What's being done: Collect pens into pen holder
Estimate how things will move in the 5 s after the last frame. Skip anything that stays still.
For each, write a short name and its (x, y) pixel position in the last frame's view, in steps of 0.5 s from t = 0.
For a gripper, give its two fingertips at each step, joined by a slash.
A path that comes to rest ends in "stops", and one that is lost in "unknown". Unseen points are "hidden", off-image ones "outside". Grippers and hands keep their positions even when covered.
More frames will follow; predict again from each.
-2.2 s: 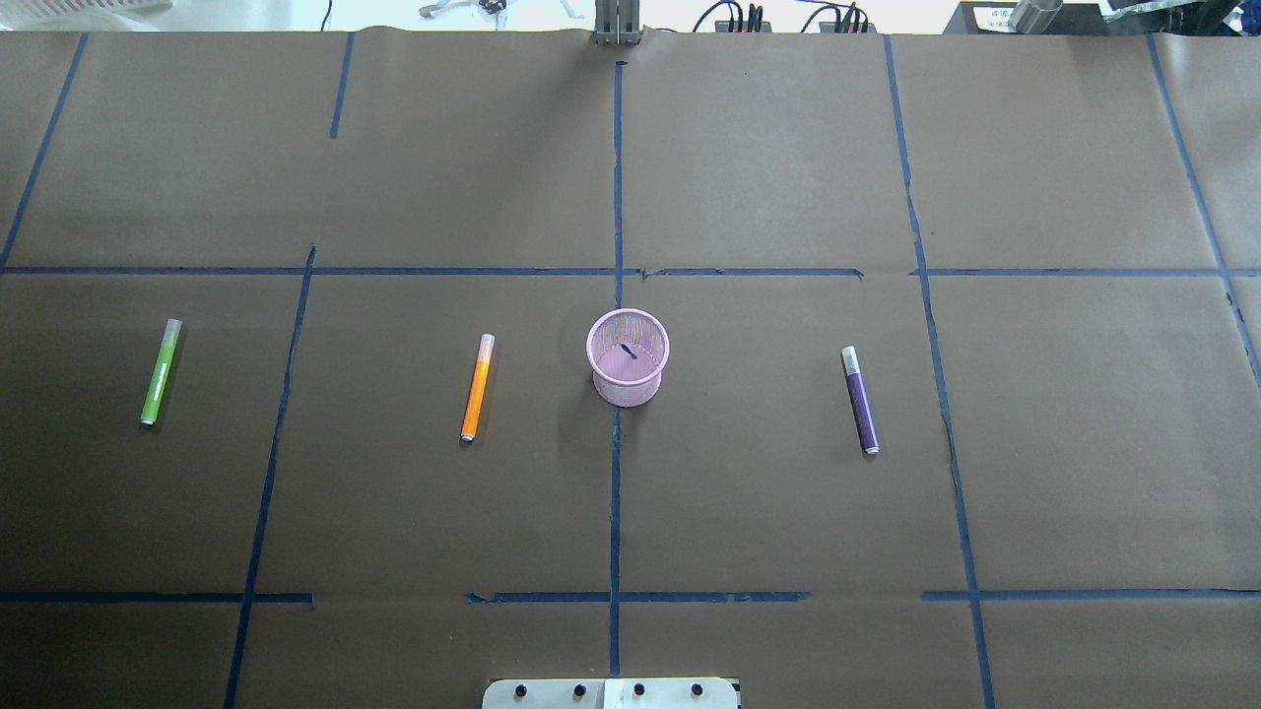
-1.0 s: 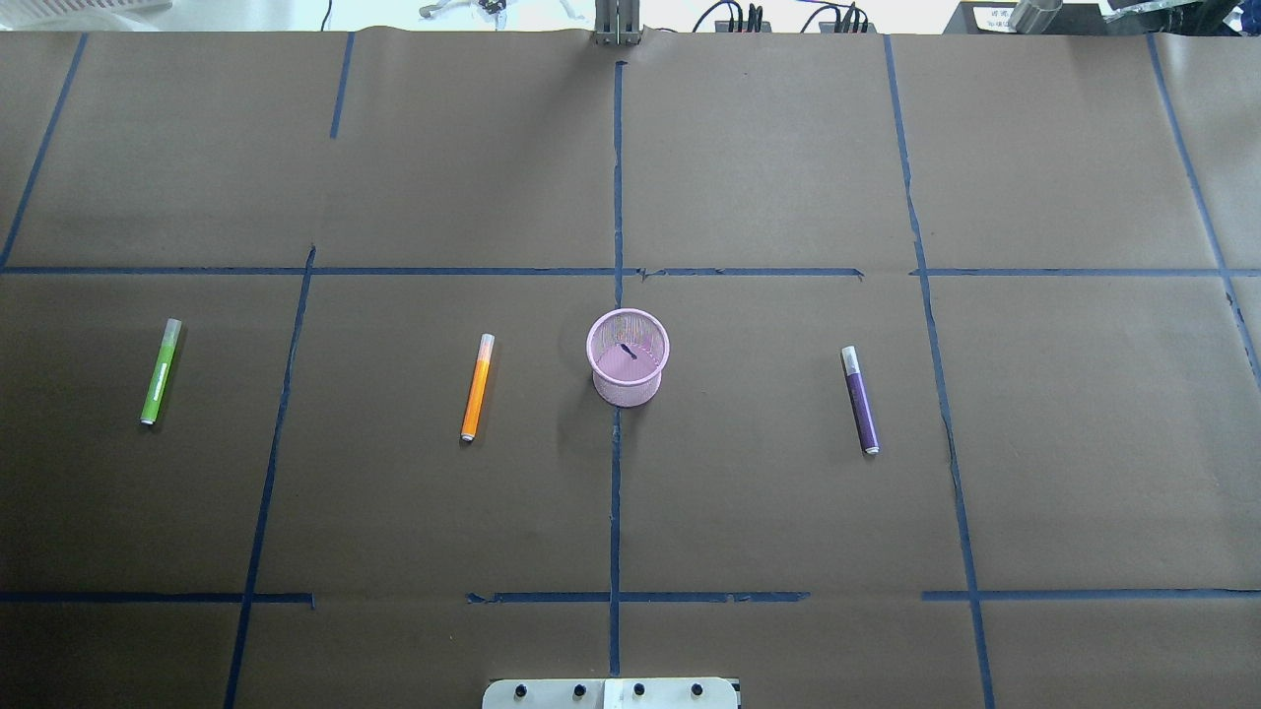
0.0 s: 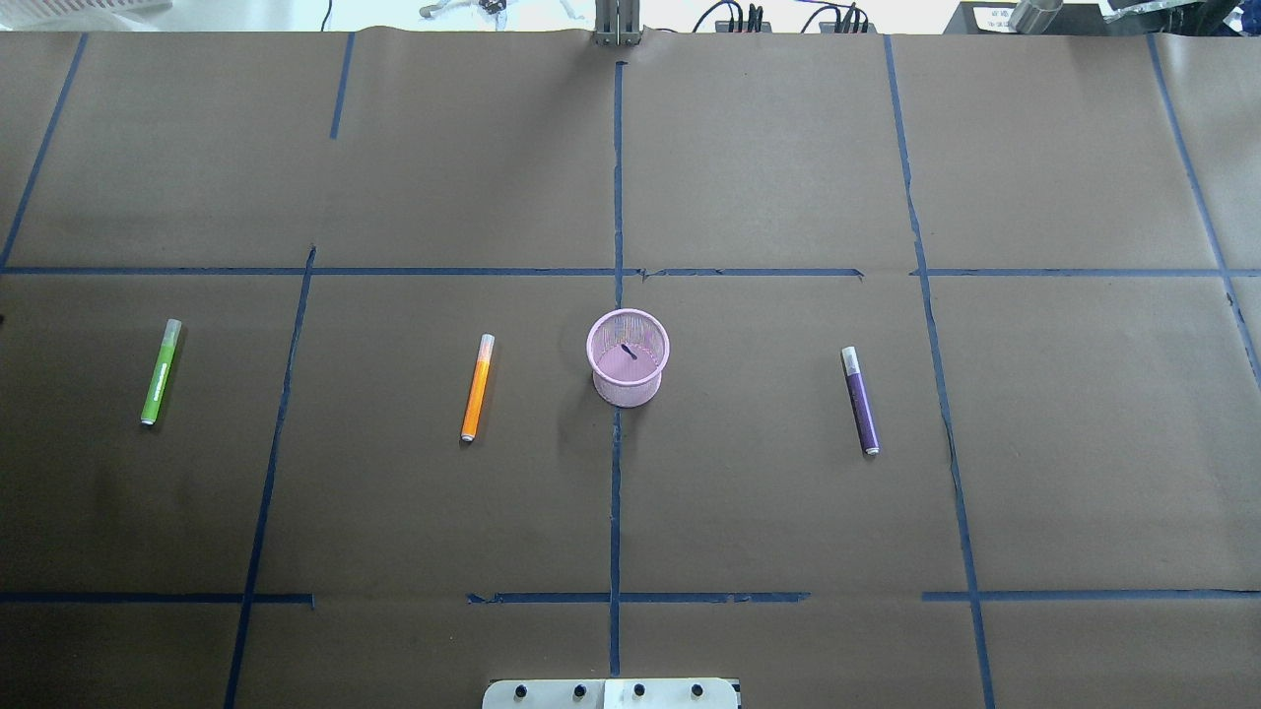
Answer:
green pen: (162, 372) (162, 372) (162, 372) (162, 372) (165, 368) (171, 362) (306, 328) (477, 301) (565, 307) (632, 309) (649, 307)
robot's left gripper: outside (35, 331)/(104, 343) (107, 338)/(175, 345) (134, 339)/(197, 344) (161, 345)/(183, 347) (185, 332)/(197, 333) (307, 278)/(318, 282) (494, 265)/(506, 271) (606, 272)/(619, 280) (637, 273)/(651, 280) (650, 276)/(664, 283)

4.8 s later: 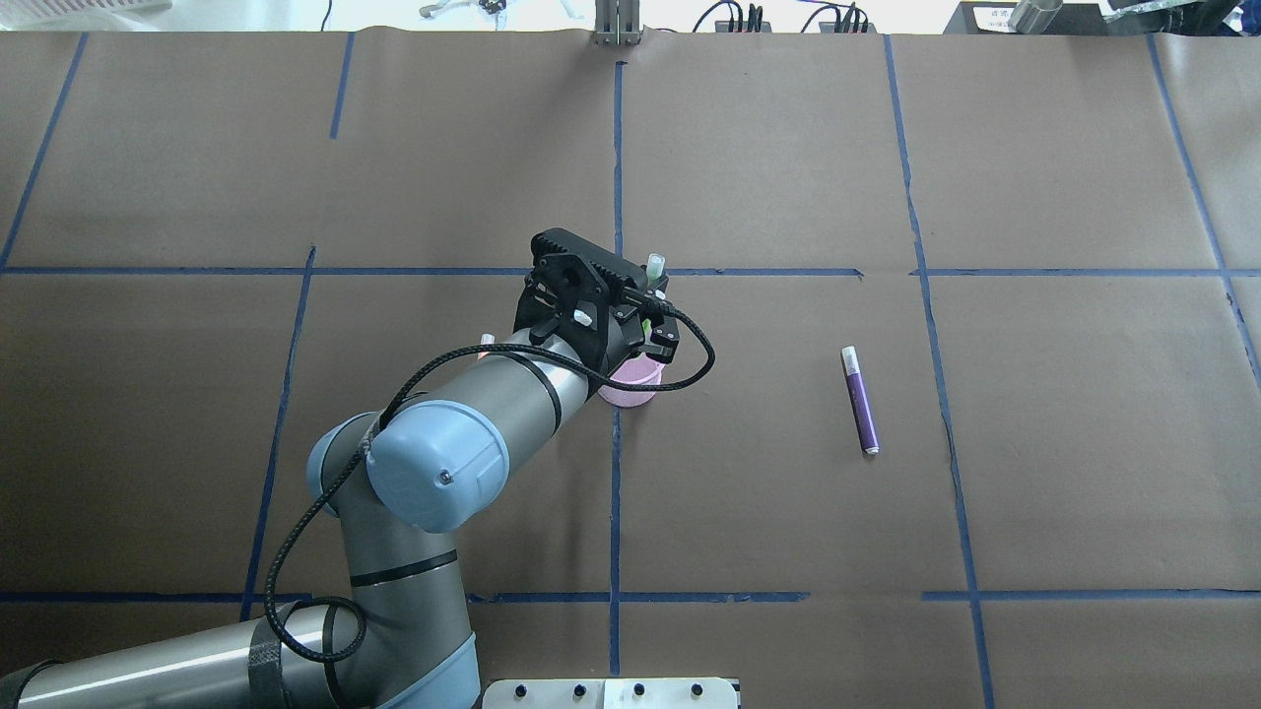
green pen: (648, 305) (650, 311) (636, 358) stops
robot's left gripper: (648, 274)/(662, 282) (651, 277)/(666, 284) (621, 269)/(685, 300) (606, 264)/(682, 303) (560, 225)/(636, 258) (420, 192)/(493, 212) (240, 173)/(312, 188) (140, 185)/(210, 211) stops

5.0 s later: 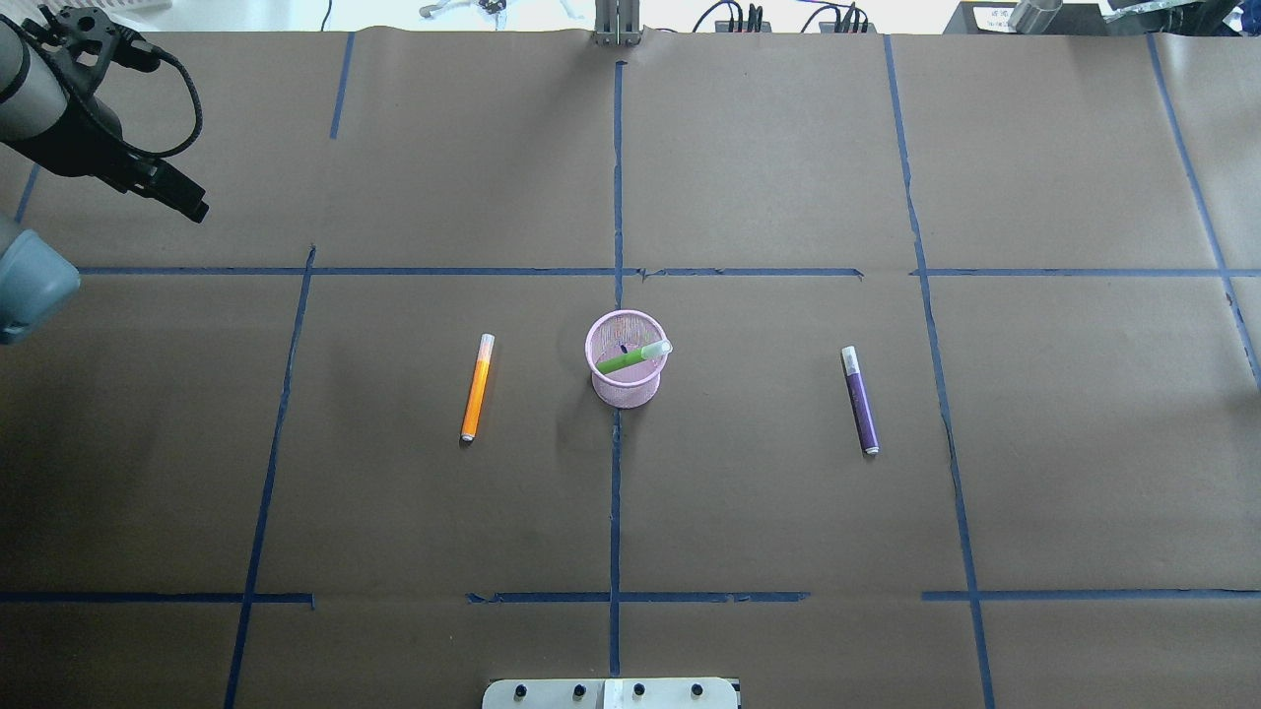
yellow pen: hidden hidden hidden hidden (975, 250) (780, 247) (683, 261) (645, 300) (641, 327) (638, 353) (636, 362)
robot's left gripper: (133, 189)/(202, 216) (133, 188)/(203, 215) (134, 185)/(204, 213) (131, 186)/(201, 214) (94, 199)/(166, 224) (82, 196)/(155, 221) (81, 194)/(154, 218) (80, 193)/(154, 217) (84, 192)/(158, 215) (148, 202)/(222, 220) (296, 274)/(366, 294)
robot's right gripper: outside outside outside (1192, 276)/(1203, 274) (962, 228)/(975, 228) (758, 221)/(773, 223) (667, 241)/(682, 244) (643, 277)/(659, 278) (637, 280)/(656, 283) (614, 272)/(682, 280) (684, 235)/(756, 249)

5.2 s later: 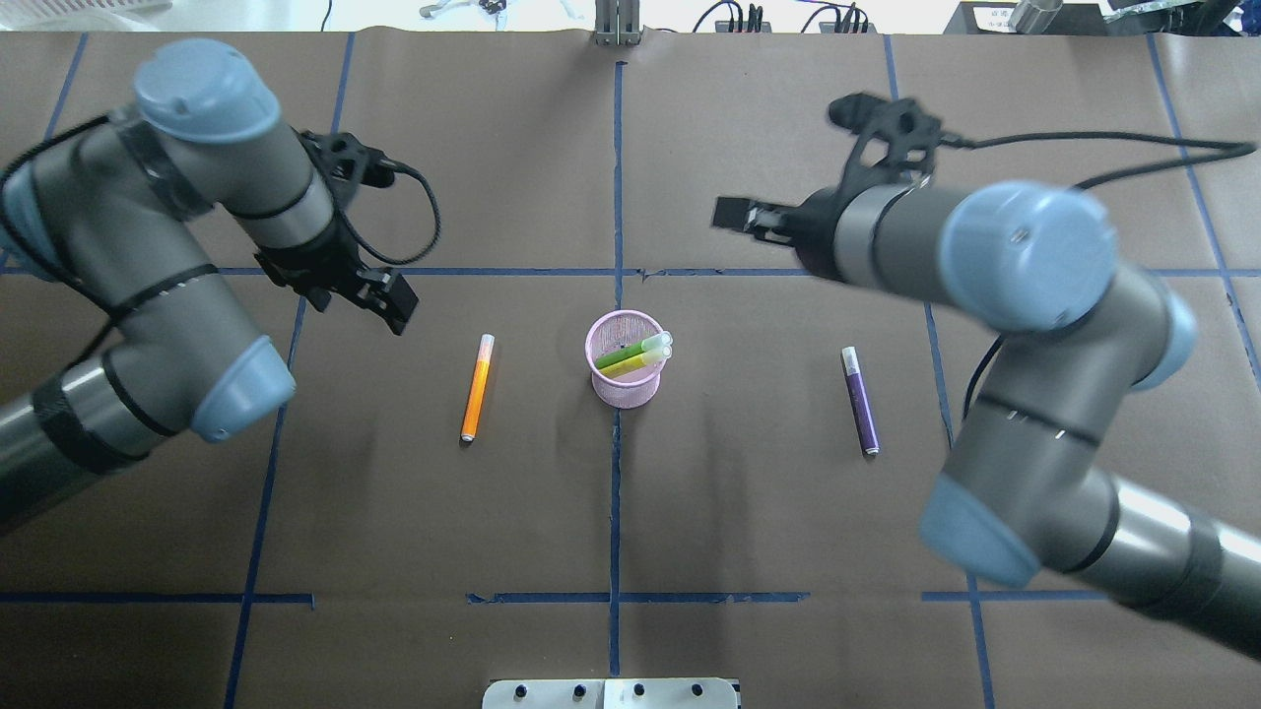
orange pen: (477, 388) (477, 388) (477, 388) (477, 388) (477, 388) (477, 388) (477, 388) (477, 388) (480, 381) (504, 354) (556, 293)
robot's left gripper: (327, 304)/(397, 325) (378, 340)/(447, 359) (413, 349)/(480, 363) (437, 374)/(496, 386) (450, 378)/(504, 391) (461, 375)/(507, 387) (472, 377)/(497, 385) (473, 375)/(495, 381) (482, 369)/(495, 372) (501, 343)/(513, 346) (571, 270)/(584, 275)
robot's right gripper: (727, 214)/(797, 232) (896, 172)/(964, 193) (1036, 180)/(1100, 199) (1078, 210)/(1142, 227) (1090, 226)/(1154, 241) (1090, 234)/(1155, 249) (1090, 235)/(1156, 251) (1091, 238)/(1158, 254) (1086, 246)/(1154, 261) (1070, 251)/(1140, 265) (1022, 272)/(1094, 280)

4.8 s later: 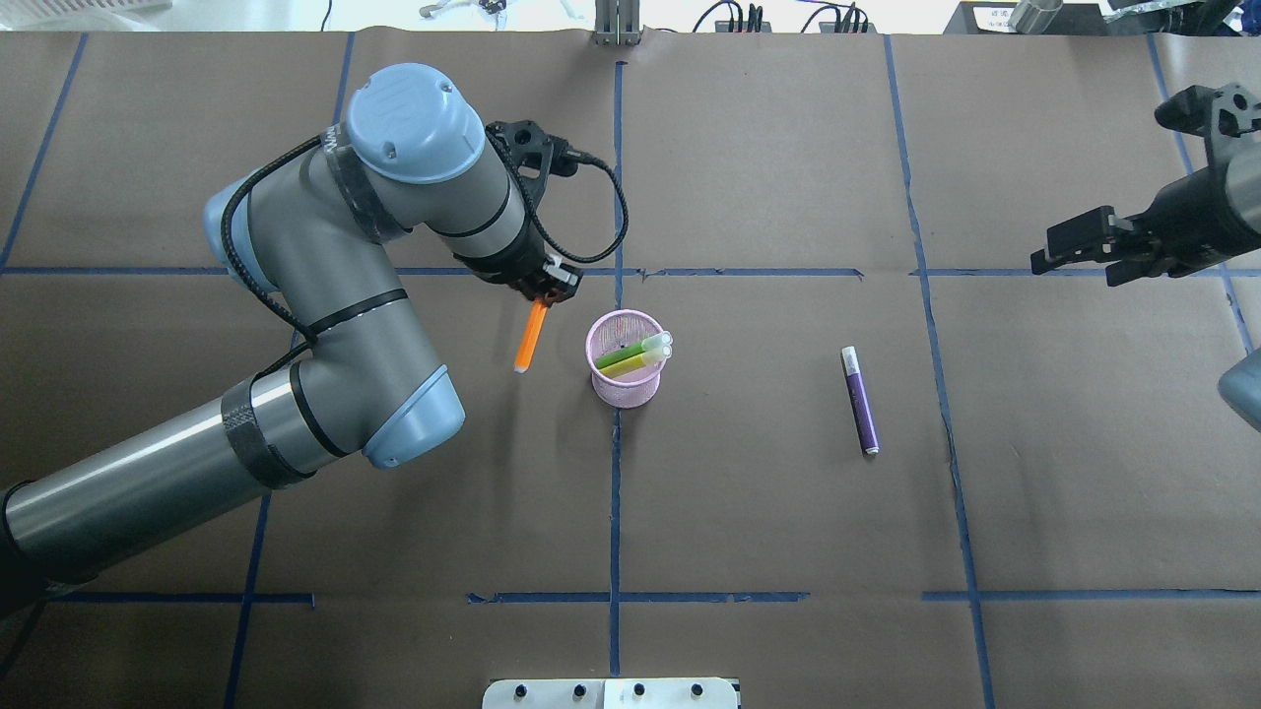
orange pen: (538, 315) (591, 249) (609, 213) (623, 286) (621, 323) (623, 341) stops
robot's left gripper: (545, 290)/(558, 295) (605, 245)/(618, 251) (615, 205)/(628, 214) (626, 261)/(640, 269) (622, 298)/(637, 306) (596, 289)/(665, 329) (573, 251)/(651, 292) (497, 202)/(571, 236) (466, 193)/(538, 222) stops
robot's right gripper: (1035, 265)/(1107, 275) (1011, 280)/(1082, 287) (1001, 291)/(1072, 297) (981, 299)/(1051, 304) (945, 314)/(1015, 320) (896, 321)/(965, 327) (836, 339)/(903, 346) (821, 378)/(887, 382) (838, 391)/(892, 392) (856, 395)/(874, 395) (841, 378)/(854, 378)

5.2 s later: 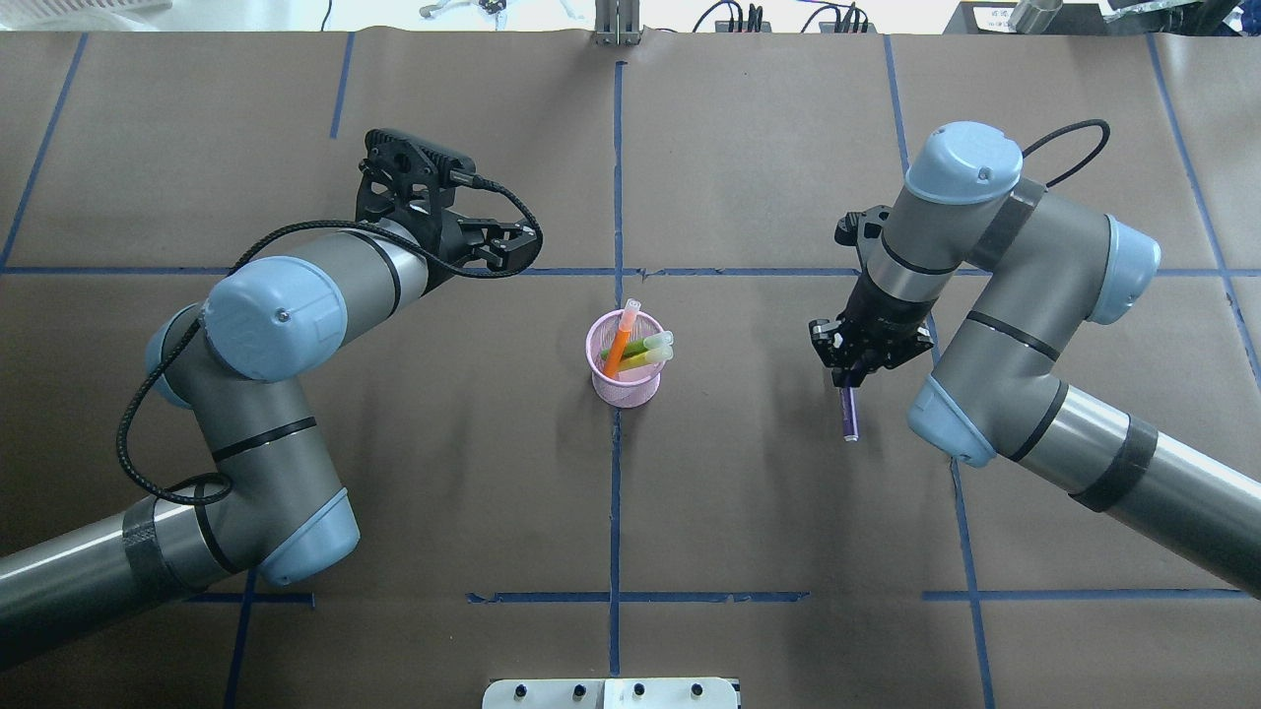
purple pen: (847, 386) (766, 327) (686, 268) hidden hidden hidden hidden (609, 353) stops
robot's left gripper: (444, 196)/(516, 224) (380, 188)/(449, 224) (310, 192)/(379, 231) (292, 192)/(361, 231) (289, 193)/(358, 232) (283, 188)/(351, 230) (189, 161)/(258, 210) (86, 161)/(164, 199) outside/(53, 189) outside outside
robot's right gripper: (825, 361)/(839, 361) (750, 292)/(766, 293) (681, 265)/(697, 267) (632, 293)/(648, 294) (616, 300)/(642, 301) (588, 303)/(669, 308) (653, 282)/(737, 291) (817, 260)/(898, 264) (1013, 248)/(1090, 244) (1208, 250)/outside outside

